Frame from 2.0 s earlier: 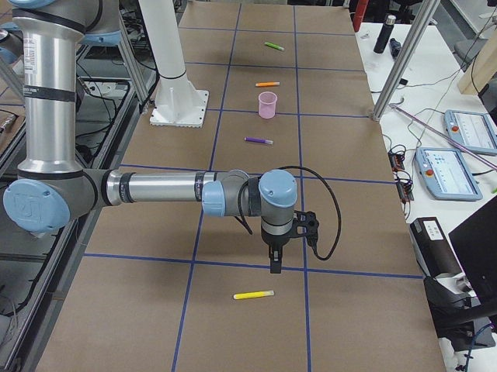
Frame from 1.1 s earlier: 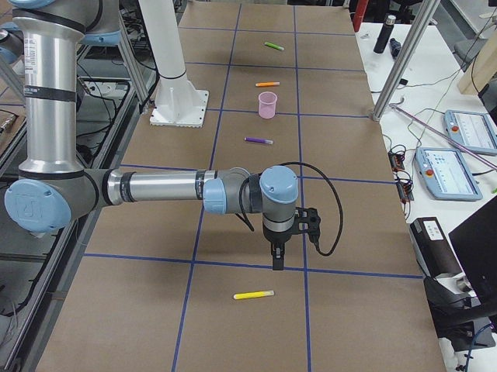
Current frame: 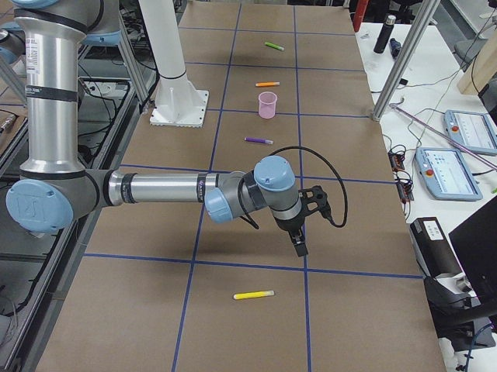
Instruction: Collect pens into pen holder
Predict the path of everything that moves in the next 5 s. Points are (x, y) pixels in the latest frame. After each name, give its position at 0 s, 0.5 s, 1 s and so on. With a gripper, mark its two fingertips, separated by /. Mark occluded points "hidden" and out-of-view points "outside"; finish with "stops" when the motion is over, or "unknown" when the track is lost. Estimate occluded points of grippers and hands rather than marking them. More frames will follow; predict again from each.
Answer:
green marker pen: (274, 46) (274, 46) (274, 46) (274, 46) (274, 46) (274, 46) (274, 46) (274, 46) (274, 46) (276, 46) (284, 45)
robot's left gripper: outside/(291, 1) (295, 17)/(289, 23) (288, 38)/(283, 44) (282, 45)/(277, 50) (280, 48)/(276, 52) (279, 49)/(276, 52) (279, 50)/(276, 53) (278, 50)/(276, 53) (278, 51)/(276, 53) (278, 51)/(277, 52) (284, 49)/(282, 50)

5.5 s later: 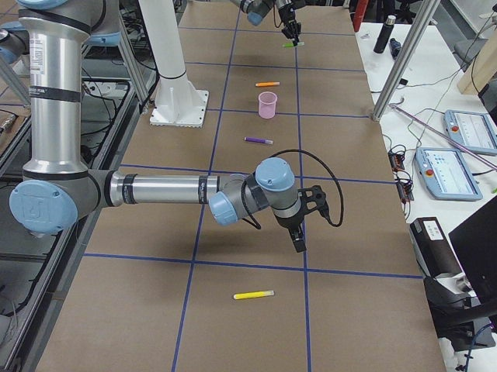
green marker pen: (294, 44) (287, 60) (281, 75) (276, 86) hidden hidden hidden hidden hidden hidden hidden
robot's left gripper: (298, 48)/(296, 49) (296, 60)/(294, 60) (286, 75)/(284, 76) (280, 87)/(278, 88) (281, 86)/(273, 89) (283, 73)/(270, 77) (295, 47)/(286, 54) (298, 18)/(290, 25) (292, 7)/(285, 15) stops
robot's right gripper: (295, 223)/(302, 248) (295, 222)/(303, 247) (296, 221)/(303, 246) (296, 221)/(304, 246) (296, 220)/(304, 245) (301, 206)/(307, 231) (300, 176)/(302, 200) (293, 148)/(294, 168) (285, 133)/(284, 150) (273, 128)/(271, 142) (270, 132)/(267, 144)

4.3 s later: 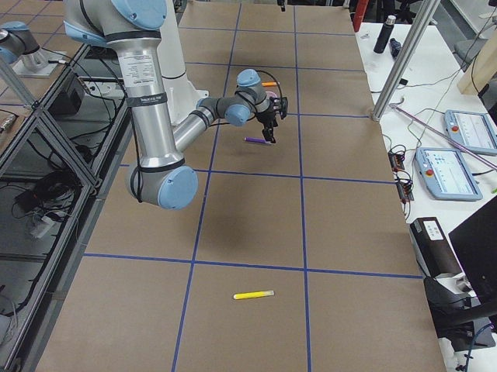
purple marker pen: (259, 140) (259, 140) (259, 140) (259, 140) (259, 140) (259, 140) (259, 140) (265, 129) (274, 113) (282, 99) (280, 93)
robot's right gripper: (277, 128)/(275, 143) (270, 130)/(268, 143) (269, 136)/(266, 146) (268, 139)/(266, 146) (266, 140)/(265, 145) (265, 141)/(264, 146) (265, 142)/(264, 145) (273, 137)/(272, 139) (279, 120)/(279, 122) (289, 98)/(288, 101) (287, 92)/(286, 94)

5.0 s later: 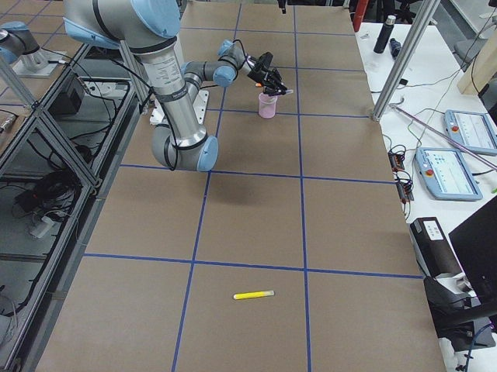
robot's left gripper: (290, 9)/(284, 17) (289, 9)/(284, 17) (289, 9)/(284, 17) (290, 10)/(286, 17) (290, 20)/(288, 26) (284, 43)/(283, 49) (276, 62)/(278, 70) (278, 77)/(279, 86) (276, 80)/(277, 87) (276, 82)/(276, 87) (274, 84)/(274, 88)
robot's right gripper: (287, 92)/(286, 94) (284, 89)/(283, 92) (281, 87)/(279, 93) (285, 81)/(280, 94) (299, 94)/(297, 107) (307, 108)/(311, 123) (309, 125)/(318, 141) (307, 130)/(316, 147) stops

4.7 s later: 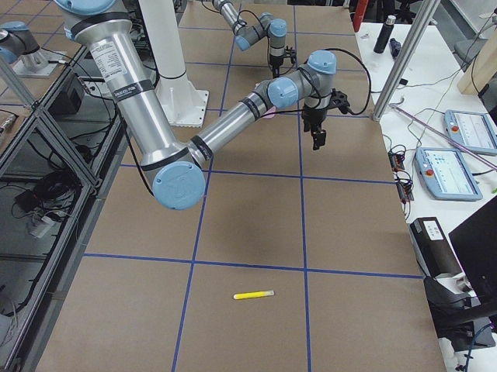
orange marker pen: (267, 84) (267, 84) (267, 84) (271, 79) (274, 75) (277, 75) (280, 75) hidden hidden hidden (270, 101)
robot's left gripper: (275, 83)/(275, 88) (273, 84)/(274, 88) (273, 85)/(273, 88) (274, 85)/(274, 86) (281, 76)/(281, 78) (286, 72)/(285, 73) (285, 77)/(284, 78) (284, 83)/(282, 84) (286, 83)/(278, 85) (285, 76)/(274, 79) (290, 53)/(282, 57)
robot's right gripper: (307, 133)/(315, 149) (306, 133)/(315, 150) (306, 134)/(315, 151) (306, 134)/(315, 151) (306, 134)/(315, 151) (306, 134)/(315, 151) (306, 134)/(315, 151) (306, 134)/(315, 151) (306, 135)/(315, 151) (306, 142)/(315, 160) (300, 175)/(308, 195)

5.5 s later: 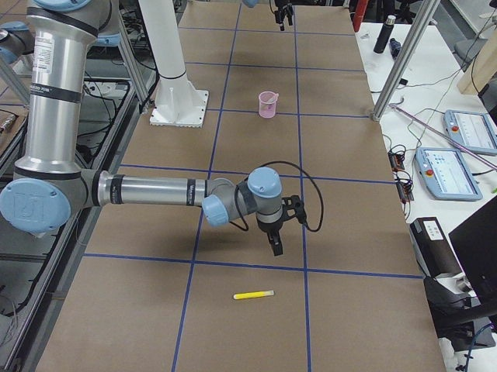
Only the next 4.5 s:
yellow marker pen: (254, 295) (254, 295) (254, 295) (254, 295) (254, 295) (254, 295) (254, 295) (255, 293) (262, 285) (285, 253)
robot's right gripper: (270, 230)/(277, 253) (254, 267)/(259, 293) (258, 274)/(260, 299) (266, 277)/(269, 301) (266, 280)/(268, 301) (264, 285)/(265, 302) (263, 287)/(264, 301) (262, 289)/(263, 300) (269, 285)/(269, 290) (294, 252)/(294, 257)

